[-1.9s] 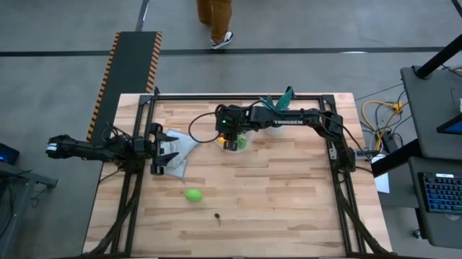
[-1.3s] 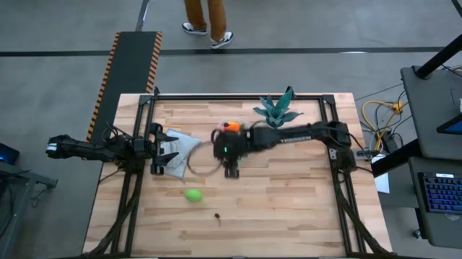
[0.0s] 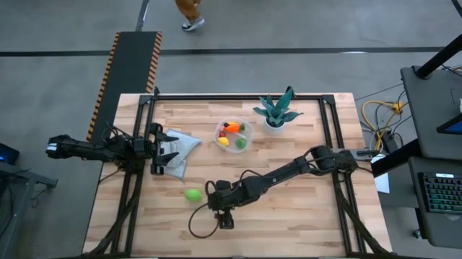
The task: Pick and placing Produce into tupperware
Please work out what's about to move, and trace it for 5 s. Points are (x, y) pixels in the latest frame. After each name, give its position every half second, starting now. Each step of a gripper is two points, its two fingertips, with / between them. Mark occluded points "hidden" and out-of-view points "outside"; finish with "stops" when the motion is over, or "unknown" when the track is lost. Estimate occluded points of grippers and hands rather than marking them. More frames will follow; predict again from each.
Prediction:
robot's right gripper: (215, 217)/(214, 204) (214, 221)/(214, 209) (216, 221)/(215, 210) (217, 221)/(217, 210) (219, 219)/(219, 212) (219, 215)/(219, 215) (219, 179)/(219, 178) (221, 139)/(221, 139) (225, 132)/(226, 130) (225, 133)/(226, 127) (213, 153)/(214, 147)

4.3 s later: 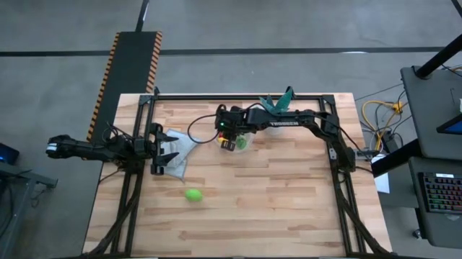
robot's left gripper: (179, 139)/(179, 152) (179, 139)/(179, 152) (179, 139)/(179, 152) (179, 139)/(179, 152) (179, 140)/(179, 152) (180, 141)/(180, 154) (180, 141)/(180, 153) (181, 142)/(181, 154) (183, 142)/(182, 155) (199, 150)/(198, 163) (197, 169)/(195, 180)
robot's right gripper: (225, 133)/(226, 128) (219, 142)/(221, 135) (209, 184)/(207, 177) (200, 205)/(195, 188) (203, 194)/(201, 182) (251, 185)/(251, 185) (279, 164)/(279, 164) (293, 154)/(293, 154) stops

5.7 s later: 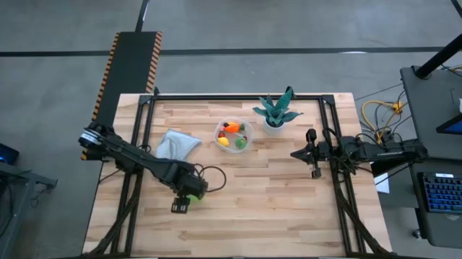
robot's left gripper: (190, 189)/(188, 200) (190, 189)/(189, 200) (189, 187)/(189, 198) (193, 189)/(193, 202) (193, 191)/(192, 204) (195, 190)/(194, 203) (198, 189)/(196, 202) (199, 189)/(198, 198) (197, 186)/(195, 195) (210, 169)/(207, 178) (229, 136)/(227, 145)

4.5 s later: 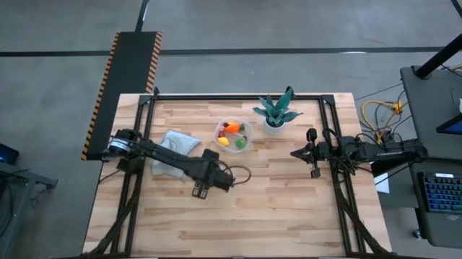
robot's left gripper: (210, 169)/(207, 178) (229, 136)/(227, 145) (234, 120)/(234, 129) (233, 115)/(234, 130) (240, 119)/(241, 134) (214, 144)/(213, 154) (203, 161)/(203, 161) (169, 137)/(169, 137) (172, 148)/(172, 148) (178, 146)/(178, 146) (182, 155)/(182, 155)

